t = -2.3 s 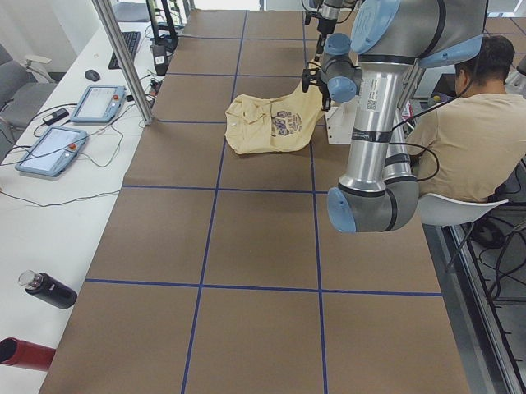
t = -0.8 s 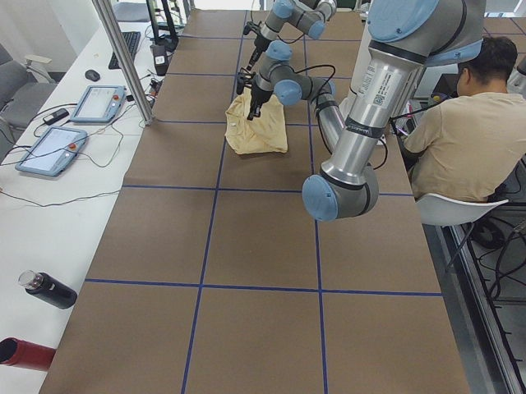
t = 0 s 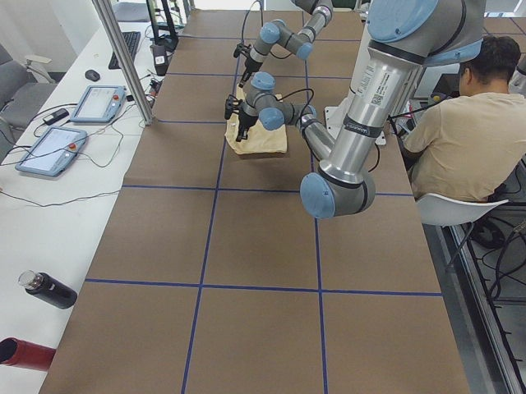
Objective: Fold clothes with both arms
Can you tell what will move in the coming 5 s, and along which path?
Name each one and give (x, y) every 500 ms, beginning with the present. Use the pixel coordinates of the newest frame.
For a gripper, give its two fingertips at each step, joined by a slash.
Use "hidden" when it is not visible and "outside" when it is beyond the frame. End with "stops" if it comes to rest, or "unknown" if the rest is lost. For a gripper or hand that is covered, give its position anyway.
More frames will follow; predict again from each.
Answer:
yellow T-shirt: (256, 123) (256, 124) (256, 124) (256, 124) (256, 124) (256, 124) (256, 124) (256, 124) (248, 129) (237, 136) (230, 137)
robot's left gripper: (238, 141)/(238, 141) (238, 144)/(238, 141) (241, 144)/(244, 131) (270, 149)/(272, 133) (281, 155)/(283, 140) (283, 153)/(284, 144) (285, 152)/(286, 145) (284, 150)/(284, 150) (260, 159)/(260, 158) (216, 161)/(216, 161) (186, 148)/(186, 148)
robot's right gripper: (240, 87)/(240, 87) (237, 89)/(238, 88) (235, 85)/(238, 78) (237, 81)/(240, 72) stops

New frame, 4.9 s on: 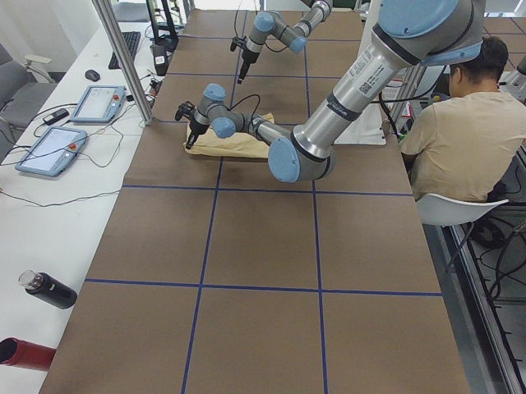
yellow T-shirt: (230, 137) (229, 139) (228, 140) (228, 140) (228, 140) (233, 134) (239, 128) (245, 122) stops
robot's left gripper: (189, 148)/(189, 148) (182, 155)/(188, 147) (190, 161)/(201, 148) stops
robot's right gripper: (239, 83)/(242, 74) (240, 90)/(243, 81) (237, 111)/(243, 103) (244, 118)/(248, 112) (248, 120)/(251, 115) (250, 119)/(250, 118) (255, 106)/(255, 106) (262, 99)/(262, 99) (266, 101)/(266, 101) (262, 102)/(264, 96) (255, 107)/(257, 96)

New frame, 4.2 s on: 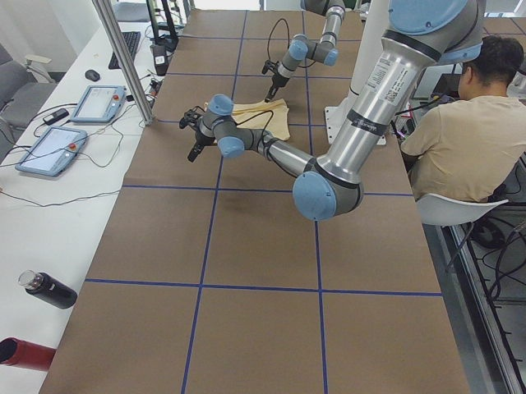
robot's left gripper: (191, 160)/(202, 146) (192, 160)/(203, 146) (193, 160)/(204, 146) (193, 160)/(204, 147) (194, 161)/(204, 147) (195, 160)/(205, 146) (195, 160)/(205, 146) (195, 160)/(205, 146) (195, 160)/(205, 146) (196, 160)/(206, 146) (203, 153)/(212, 138)
robot's right gripper: (266, 102)/(266, 100) (258, 102)/(260, 93) (255, 112)/(257, 101) (259, 114)/(259, 101) (251, 104)/(250, 91) (253, 89)/(251, 76) (243, 94)/(243, 82) (232, 108)/(235, 95) (234, 109)/(236, 95) (234, 91)/(234, 76) (234, 80)/(234, 67)

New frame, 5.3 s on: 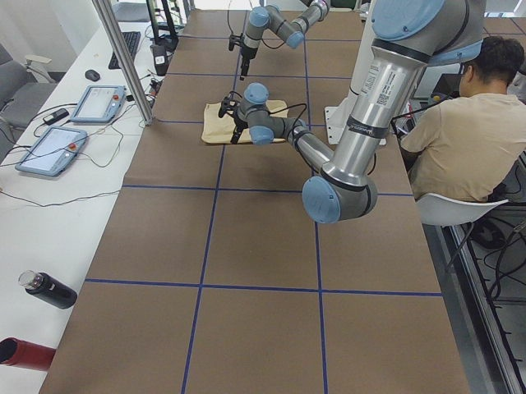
robot's left gripper: (230, 143)/(236, 127) (267, 142)/(270, 125) (281, 142)/(282, 132) (285, 141)/(285, 134) (287, 141)/(288, 134) (287, 139)/(288, 135) stops
robot's right gripper: (240, 80)/(241, 69) (248, 80)/(249, 71) (249, 82)/(251, 73) (250, 82)/(251, 73) (250, 82)/(251, 73) (250, 82)/(252, 73) (254, 87)/(256, 78) (266, 100)/(271, 92) (280, 108)/(285, 101) (281, 111)/(286, 105) (278, 110)/(282, 105)

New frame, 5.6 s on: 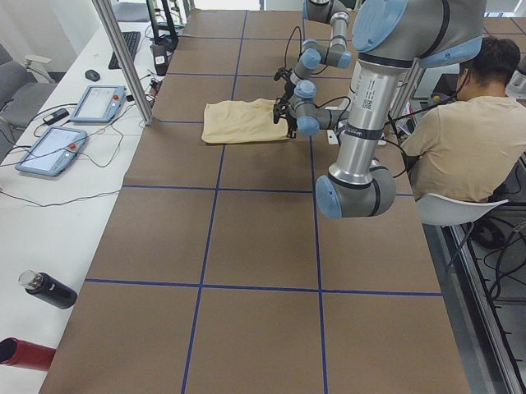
yellow T-shirt: (246, 121) (246, 121) (246, 121) (250, 120) (261, 118) (272, 115) (275, 115) (271, 116) (268, 116) stops
robot's left gripper: (288, 137)/(288, 136) (288, 136)/(288, 136) (289, 135)/(289, 135) (290, 129)/(290, 129) (304, 111)/(304, 110) (313, 104)/(313, 103) (301, 107)/(301, 107) (276, 110)/(276, 110) (260, 116)/(260, 115) (255, 123)/(255, 123) (248, 127)/(249, 119)
robot's right gripper: (277, 111)/(282, 105) (277, 112)/(281, 107) (278, 110)/(278, 110) (278, 106)/(278, 105) (302, 91)/(302, 91) (308, 84)/(309, 83) (292, 86)/(293, 85) (275, 91)/(276, 91) (269, 92)/(270, 92) (260, 96)/(260, 95) (246, 96)/(248, 92)

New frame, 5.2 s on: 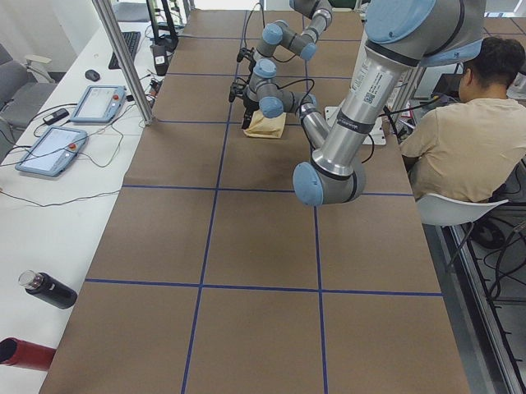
robot's left gripper: (244, 128)/(247, 116) (241, 131)/(246, 115) (241, 131)/(246, 116) (241, 130)/(247, 115) (242, 129)/(247, 114) (242, 129)/(247, 114) (245, 135)/(251, 120) (232, 154)/(243, 140) (216, 196)/(232, 180) (232, 250)/(242, 226) (251, 266)/(259, 239)
robot's right gripper: (245, 95)/(248, 88) (258, 104)/(261, 94) (265, 111)/(267, 103) (250, 108)/(251, 107) (228, 102)/(228, 100) (223, 94)/(225, 89) (232, 65)/(233, 55) (244, 33)/(242, 24) (264, 7)/outside (279, 7)/(278, 1) (277, 6)/outside

